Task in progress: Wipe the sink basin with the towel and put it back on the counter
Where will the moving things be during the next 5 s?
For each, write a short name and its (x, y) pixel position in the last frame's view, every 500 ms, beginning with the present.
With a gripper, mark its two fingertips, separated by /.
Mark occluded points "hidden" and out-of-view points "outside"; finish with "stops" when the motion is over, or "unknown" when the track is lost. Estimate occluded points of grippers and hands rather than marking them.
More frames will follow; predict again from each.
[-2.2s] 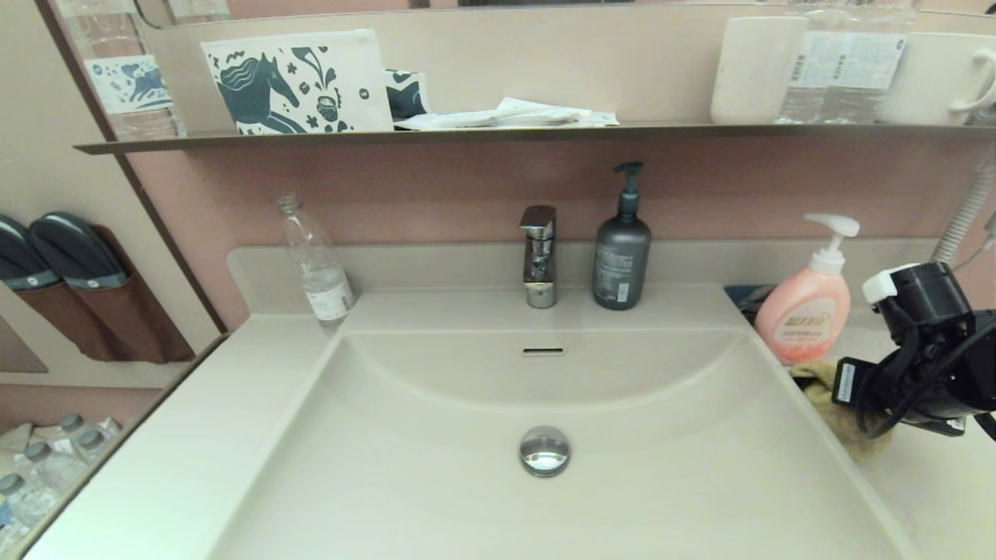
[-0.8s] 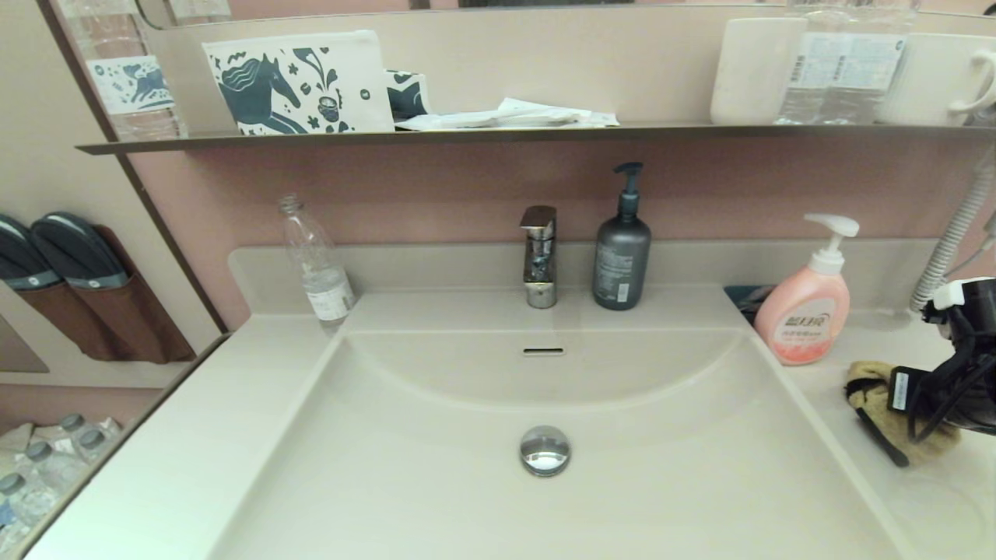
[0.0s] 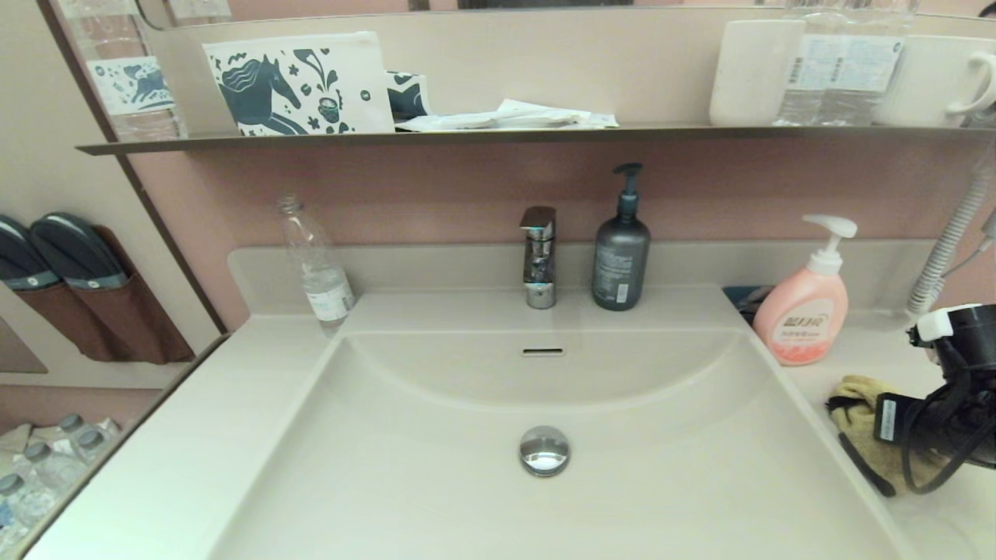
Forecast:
yellow towel with black trim: (884, 432) (863, 430) (898, 432) (918, 424) (936, 415) (953, 389) (961, 370) (936, 380) (926, 387) stops
robot's right gripper: (880, 441)/(886, 442) (850, 452)/(856, 453) (909, 447)/(915, 449) (935, 425)/(942, 427) (957, 391)/(964, 393) (973, 347)/(980, 350) (989, 313)/(994, 316) (938, 337)/(943, 340) (912, 350)/(918, 353) (893, 361)/(946, 382) (912, 367)/outside

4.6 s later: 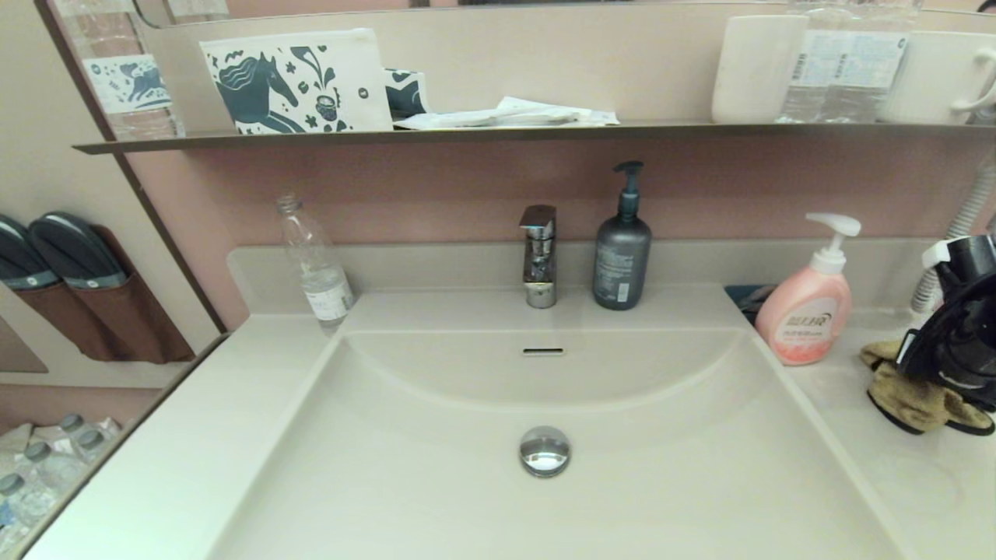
robot's right gripper: (895, 369)/(957, 392) (916, 359)/outside (975, 360)/outside outside outside outside outside outside outside outside outside

